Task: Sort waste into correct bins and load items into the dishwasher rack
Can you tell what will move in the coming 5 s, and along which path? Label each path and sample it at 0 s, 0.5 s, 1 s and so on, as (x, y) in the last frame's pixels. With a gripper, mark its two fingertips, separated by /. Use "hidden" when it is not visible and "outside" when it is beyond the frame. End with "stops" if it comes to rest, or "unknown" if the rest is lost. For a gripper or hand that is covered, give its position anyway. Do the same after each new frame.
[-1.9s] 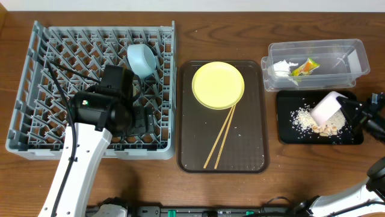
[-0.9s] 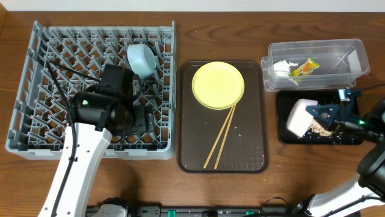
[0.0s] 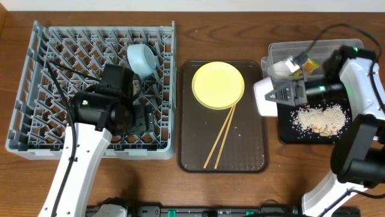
pale pink bowl: (266, 97) (254, 83) (221, 90) hidden hidden (211, 83) (211, 83) hidden hidden hidden (184, 68)
robot's left gripper: (121, 127)/(150, 123) (121, 127)/(150, 122) (121, 127)/(150, 122) (121, 127)/(150, 122) (120, 126)/(152, 121) (129, 105)/(160, 103) (175, 79)/(203, 88) (215, 82)/(239, 95) (224, 94)/(230, 98) (226, 91)/(226, 91) (194, 74)/(195, 74)
robot's right gripper: (267, 98)/(267, 98) (243, 89)/(243, 89) (203, 100)/(203, 100) (204, 92)/(204, 92) (200, 96)/(207, 92) (239, 77)/(252, 75) (284, 87)/(303, 91) (288, 89)/(308, 93) (288, 92)/(308, 95) stops

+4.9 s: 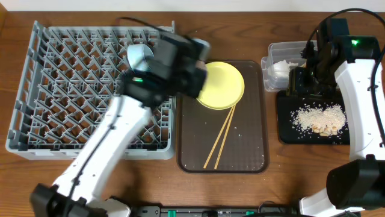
pale pink bowl: (191, 66) (153, 75) (147, 87) (137, 96) (134, 95) stops
robot's left gripper: (204, 78)/(205, 78) (155, 67)/(155, 67) (145, 74)/(145, 73) (128, 91)/(133, 75) (108, 88)/(121, 73) (138, 90)/(163, 87) (189, 117)/(215, 126) (199, 126)/(219, 133) (199, 133)/(218, 140) (200, 128)/(221, 136) (204, 133)/(225, 142)
robot's right gripper: (288, 93)/(308, 96) (288, 93)/(308, 96) (288, 93)/(308, 96) (288, 93)/(308, 96) (288, 94)/(308, 97) (311, 95)/(332, 102) (315, 96)/(336, 103) stops

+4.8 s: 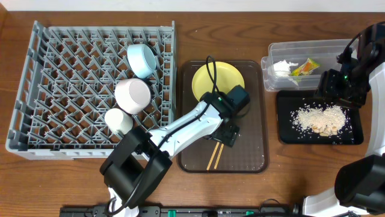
wooden chopstick: (220, 137) (219, 137) (216, 137) (208, 135) (192, 115) (163, 88) (165, 93) (167, 98) (168, 102) stops
wooden chopstick: (226, 136) (226, 136) (226, 136) (226, 136) (226, 136) (226, 136) (226, 136) (226, 136) (226, 136) (223, 140) (206, 112)
robot's left gripper: (207, 132)/(228, 140) (202, 136)/(222, 144) (204, 142)/(213, 145) (204, 149)/(205, 149) (183, 116)/(184, 117) (162, 102)/(163, 102) (160, 100)/(180, 102) (207, 120)/(224, 127) (216, 137)/(232, 145) (223, 144)/(224, 145) (215, 125)/(215, 126)

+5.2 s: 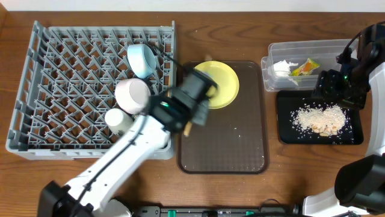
yellow plate: (213, 84) (213, 84) (213, 84) (213, 84) (213, 84) (211, 92) (221, 92) (201, 66) (171, 69) (167, 76) (167, 78)
wooden chopstick: (198, 96) (169, 86) (162, 95) stops
robot's left gripper: (193, 103)/(194, 103) (162, 90)/(164, 90) (159, 83)/(178, 85) (206, 85)/(224, 97) (217, 98)/(231, 110) (225, 110)/(227, 112) (241, 119)/(242, 119) (219, 81)/(219, 81) (173, 62)/(173, 62) (161, 70)/(165, 65) (129, 70)/(145, 63)
robot's right gripper: (313, 95)/(338, 104) (313, 95)/(338, 104) (313, 95)/(338, 104) (313, 95)/(338, 104) (313, 95)/(338, 104) (313, 96)/(338, 105) (313, 96)/(338, 105) (313, 96)/(338, 105) (313, 96)/(338, 105) (312, 96)/(338, 105) (296, 80)/(320, 86)

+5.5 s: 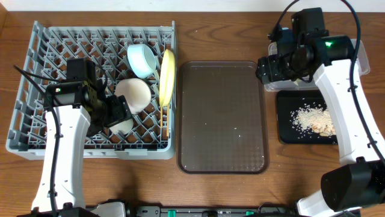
robot's left gripper: (104, 126)/(129, 115) (99, 141)/(125, 132) (93, 145)/(122, 137) (93, 145)/(122, 137) (91, 146)/(124, 136) (91, 146)/(125, 136) (91, 146)/(125, 136) (91, 146)/(125, 136) (91, 146)/(125, 136) (94, 147)/(127, 140) (102, 130)/(132, 125)
robot's right gripper: (258, 74)/(281, 70) (259, 93)/(283, 92) (271, 130)/(303, 127) (273, 143)/(305, 140) (277, 142)/(311, 138) (279, 128)/(313, 124) (279, 122)/(313, 118) (277, 126)/(310, 122) stops

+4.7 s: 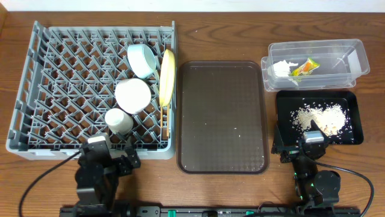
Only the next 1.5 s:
robot's left gripper: (100, 144)/(131, 138) (101, 125)/(132, 121) stops

